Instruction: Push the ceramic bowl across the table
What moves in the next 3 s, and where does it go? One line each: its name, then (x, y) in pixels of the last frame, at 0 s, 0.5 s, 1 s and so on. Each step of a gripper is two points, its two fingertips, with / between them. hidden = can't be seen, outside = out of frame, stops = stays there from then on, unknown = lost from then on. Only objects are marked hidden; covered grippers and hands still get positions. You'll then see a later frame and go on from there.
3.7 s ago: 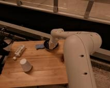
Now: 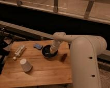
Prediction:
dark ceramic bowl: (50, 52) (50, 52) (50, 54) (51, 56) (51, 57) stops
robot's right gripper: (50, 54)/(53, 53) (50, 55)/(52, 55) (50, 61)/(52, 60) (52, 63)/(54, 62) (52, 63)/(55, 62) (53, 61)/(54, 60) (53, 59)/(54, 59)

